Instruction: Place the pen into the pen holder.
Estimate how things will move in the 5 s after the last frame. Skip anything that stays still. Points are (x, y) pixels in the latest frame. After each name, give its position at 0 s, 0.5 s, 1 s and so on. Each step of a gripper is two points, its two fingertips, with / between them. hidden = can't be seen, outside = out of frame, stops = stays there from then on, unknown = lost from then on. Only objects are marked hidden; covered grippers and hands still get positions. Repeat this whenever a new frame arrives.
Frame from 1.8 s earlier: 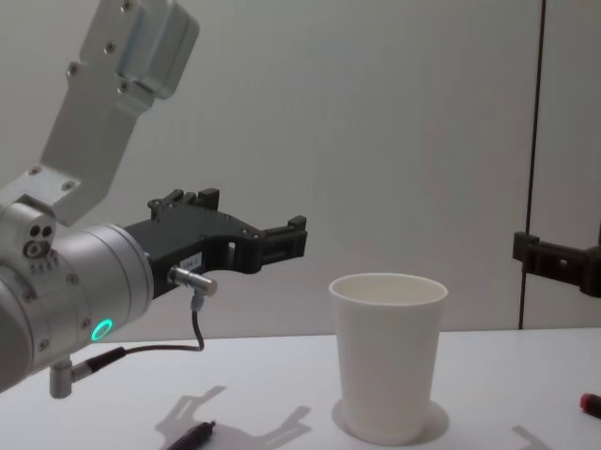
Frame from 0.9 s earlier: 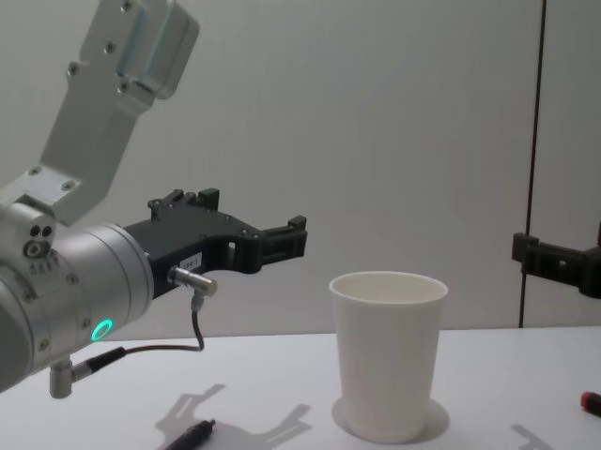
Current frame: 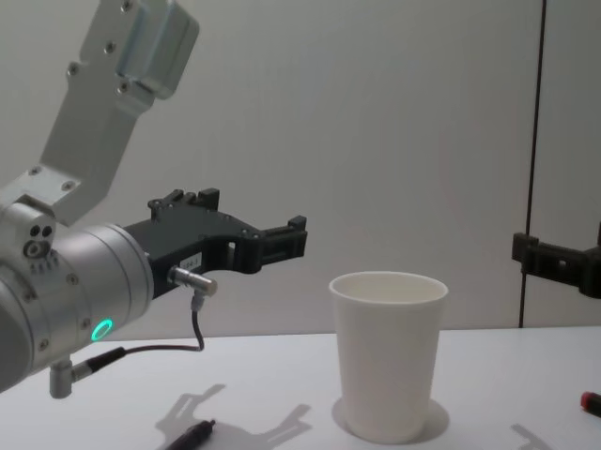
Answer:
right gripper: (520, 246)/(599, 231) (513, 256)/(594, 239) (530, 293)/(599, 273) (565, 313)/(599, 292) (599, 332)/(599, 311) (595, 369)/(599, 346) (587, 400)/(599, 374) (584, 413)/(599, 386) (582, 422)/(599, 395) outside outside

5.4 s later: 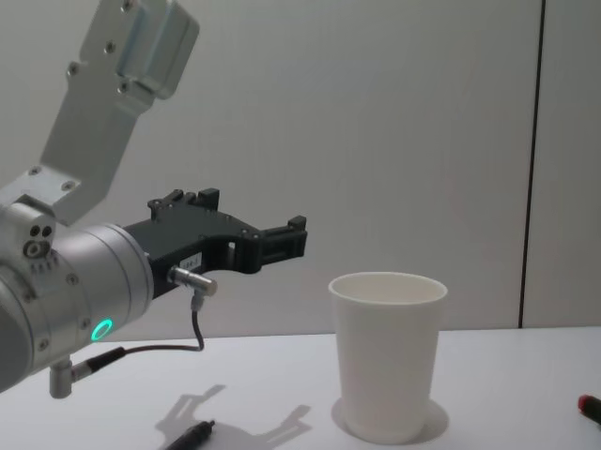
black marker with red ends: (591, 409) (589, 376) (585, 311) (582, 214) (578, 134) (557, 109) (477, 71) (422, 81) (397, 122) (377, 166) (364, 203)
right gripper: outside (599, 374)/(599, 368) (591, 321)/(599, 315) (581, 223)/(599, 216) (574, 142)/(595, 133) (525, 78)/(548, 71) (433, 18)/(457, 12) (381, 28)/(406, 20) (357, 70)/(382, 62) (338, 117)/(362, 109) (325, 155)/(350, 148)

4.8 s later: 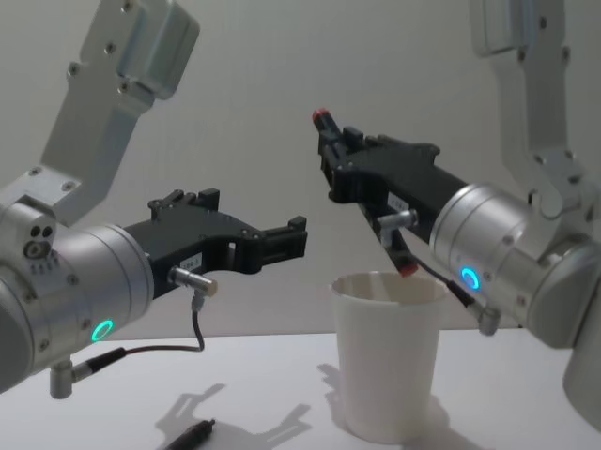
black marker with red ends: (364, 192) (364, 218) (358, 238) (375, 286) (374, 333) stops
left gripper: (210, 199)/(299, 228) (210, 199)/(299, 228) (210, 199)/(299, 228) (210, 199)/(299, 228) (210, 199)/(299, 228) (210, 199)/(299, 228) (210, 199)/(299, 228) (210, 199)/(299, 228) (210, 199)/(299, 228) (201, 214)/(290, 240) (186, 238)/(275, 261)
right gripper: (326, 145)/(350, 138) (325, 170)/(348, 162) (323, 177)/(352, 169) (305, 180)/(368, 166) (318, 171)/(402, 153) (400, 133)/(484, 115) outside (599, 138)/(599, 124) (548, 210)/(599, 195) (521, 246)/(599, 231) (521, 246)/(599, 231)

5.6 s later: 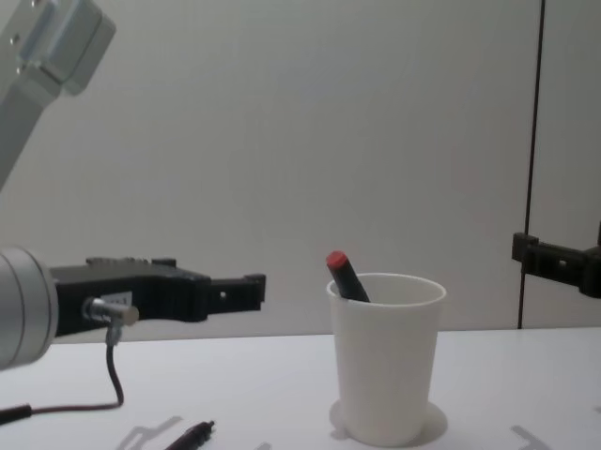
left gripper: (167, 268)/(257, 286) (173, 327)/(268, 345) (157, 384)/(254, 408) (145, 395)/(243, 425) (131, 403)/(227, 436) (116, 417)/(212, 444) (102, 441)/(199, 448) outside outside outside outside

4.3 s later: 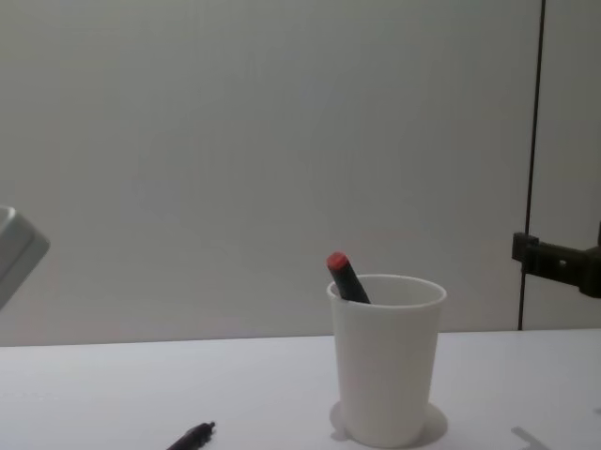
black and silver ballpoint pen: (191, 438) (191, 438) (199, 440) (198, 439) (160, 401) (153, 302) (174, 168) (189, 154) (203, 172) (216, 190) (222, 144)
left gripper: outside outside outside outside (111, 404)/(131, 413) (116, 313)/(137, 321) (137, 180)/(159, 189) (153, 167)/(175, 175) (167, 184)/(189, 193) (181, 201)/(203, 210) (184, 156)/(206, 166)
right gripper: (520, 246)/(599, 231) (520, 246)/(599, 231) (520, 246)/(599, 231) (520, 246)/(599, 231) (520, 246)/(599, 231) (520, 246)/(599, 231) (520, 246)/(599, 231) (492, 180)/(568, 181) (457, 98)/(528, 119) (422, 16)/(487, 56) (376, 13)/(438, 68)

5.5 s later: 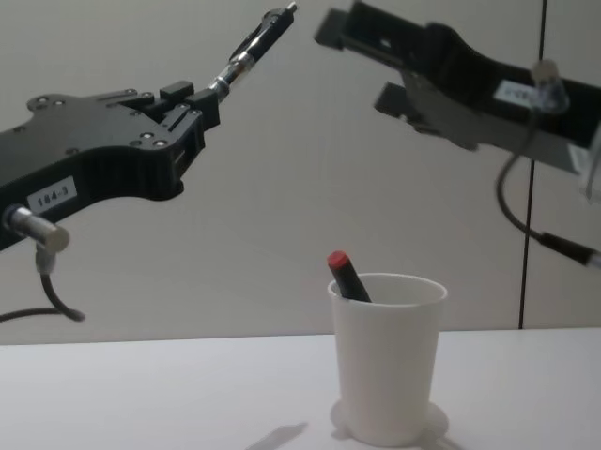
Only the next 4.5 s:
black and silver ballpoint pen: (225, 82) (224, 70) (224, 66) stops
left gripper: (183, 97)/(208, 107) (182, 83)/(208, 95) (181, 79)/(208, 91) stops
right gripper: (328, 28)/(386, 98) (284, 0)/(339, 36) (240, 0)/(292, 26) (205, 0)/(251, 56) (185, 0)/(232, 75) (186, 0)/(235, 89) (188, 0)/(233, 94) (189, 0)/(227, 91) (193, 0)/(227, 87) (190, 0)/(227, 80)

